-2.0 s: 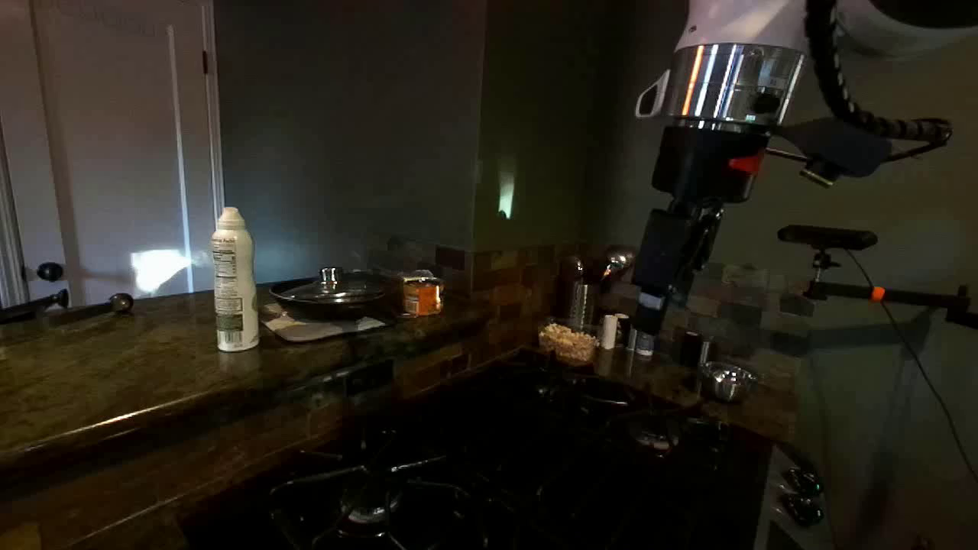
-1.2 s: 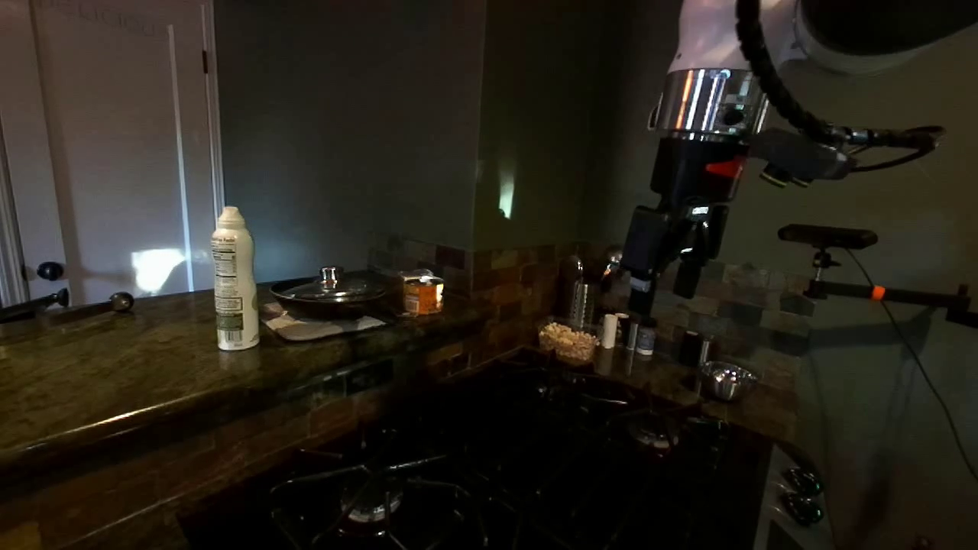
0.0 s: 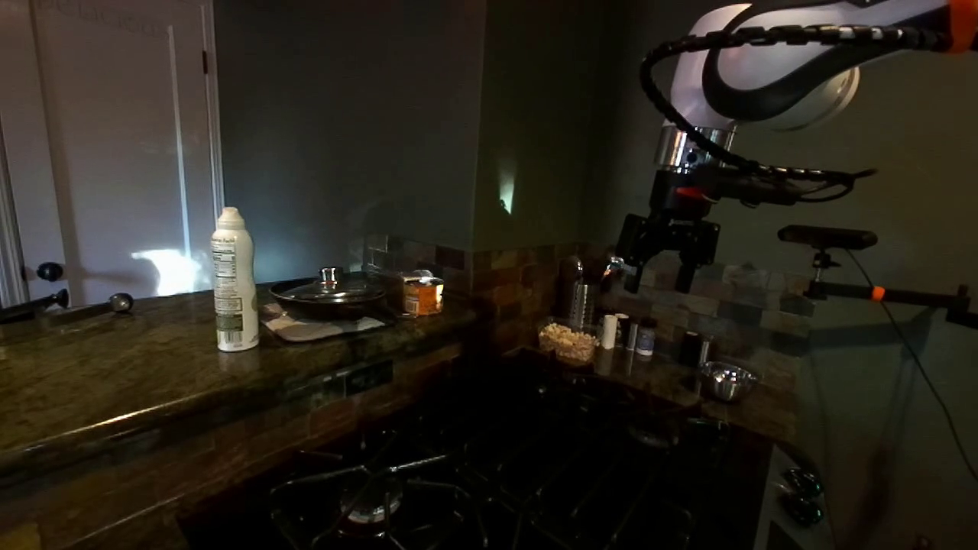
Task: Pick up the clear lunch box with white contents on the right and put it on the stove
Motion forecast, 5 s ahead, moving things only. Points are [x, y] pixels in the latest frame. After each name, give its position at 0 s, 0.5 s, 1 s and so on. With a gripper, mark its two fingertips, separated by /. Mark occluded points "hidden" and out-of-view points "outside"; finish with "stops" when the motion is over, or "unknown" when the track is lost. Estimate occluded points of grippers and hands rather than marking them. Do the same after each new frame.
gripper: [680, 292]/[633, 293] [668, 291]/[623, 288] [661, 305]/[621, 305] [652, 307]/[613, 307] [635, 324]/[600, 312] [619, 335]/[587, 321] [620, 335]/[588, 321] [607, 339]/[585, 329] [599, 344]/[586, 338] [594, 343]/[593, 343] [602, 334]/[601, 334]

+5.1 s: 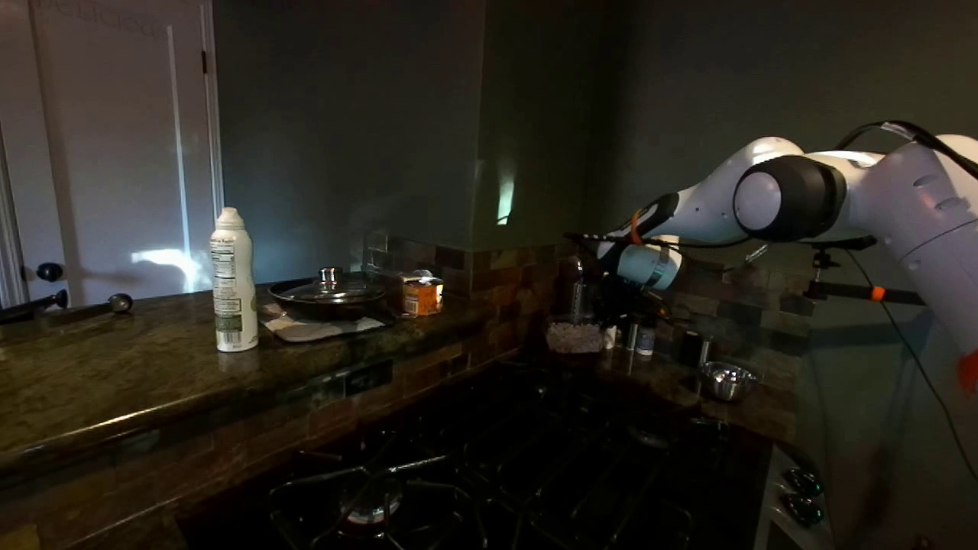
clear lunch box with white contents: [575, 333] [583, 342] [586, 330] [587, 321] [583, 319] [568, 331] [551, 341] [519, 346] [488, 350] [476, 356] [428, 381]
gripper: [603, 333]/[602, 333] [614, 342]/[613, 341] [618, 336]/[617, 335] [619, 322]/[618, 321] [614, 315]/[613, 315] [593, 326]/[592, 326] [589, 333]/[588, 332] [564, 330]/[564, 329] [519, 331]/[519, 331] [509, 339]/[509, 338] [472, 357]/[471, 357]

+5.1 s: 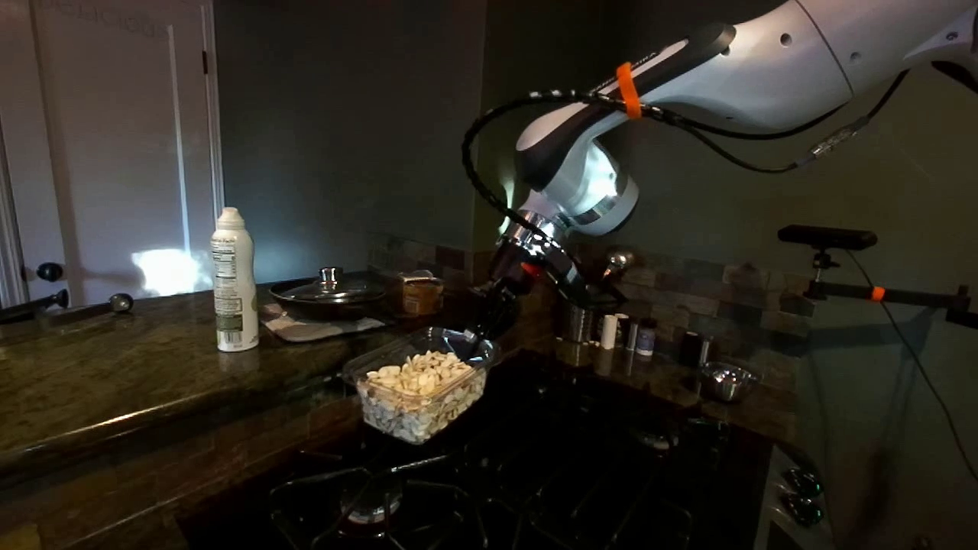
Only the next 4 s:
clear lunch box with white contents: [420, 385] [383, 412] [381, 413] [382, 417] [382, 425] [370, 438] [364, 450] stops
gripper: [466, 361]/[465, 360] [433, 391]/[432, 390] [433, 391]/[432, 390] [435, 390]/[433, 390] [436, 404]/[435, 404] [422, 414]/[421, 413] [418, 424]/[417, 424] [422, 429]/[411, 426] [450, 404]/[419, 389]

